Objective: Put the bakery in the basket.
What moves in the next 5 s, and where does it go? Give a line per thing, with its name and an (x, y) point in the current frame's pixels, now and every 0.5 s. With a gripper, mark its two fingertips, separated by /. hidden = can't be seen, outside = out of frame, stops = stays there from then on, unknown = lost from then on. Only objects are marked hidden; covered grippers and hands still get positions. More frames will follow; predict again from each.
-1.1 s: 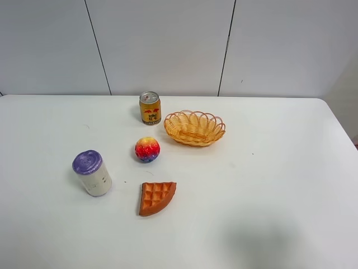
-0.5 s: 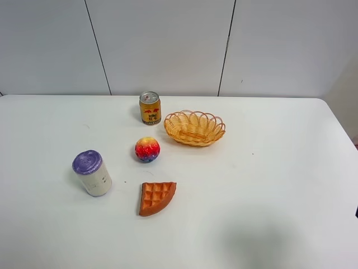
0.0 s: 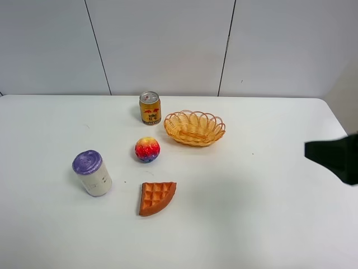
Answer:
brown waffle wedge: (156, 197) (156, 197) (156, 197) (156, 197) (156, 197) (156, 197) (156, 197) (156, 197) (158, 199) (146, 183) (160, 148)
black robot gripper: (305, 154)/(305, 145) (189, 158)/(187, 151) (166, 194)/(166, 188) (164, 207)/(163, 200) (154, 209)/(153, 194) (162, 213)/(155, 188) (162, 219)/(154, 190) (162, 219)/(154, 189) (162, 217)/(157, 192) (148, 200)/(147, 177) (161, 165)/(158, 146)

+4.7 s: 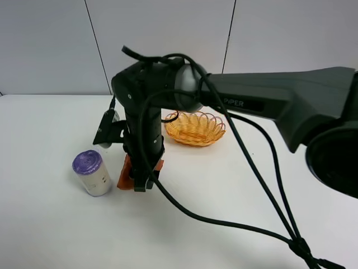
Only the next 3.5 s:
brown waffle wedge: (138, 172) (172, 135) (197, 112) (194, 129) stops
black robot gripper: (140, 190)/(141, 168) (173, 151)/(167, 133) (196, 126)/(185, 113) (190, 140)/(180, 127) (189, 132)/(181, 118) (226, 83)/(220, 73) outside outside

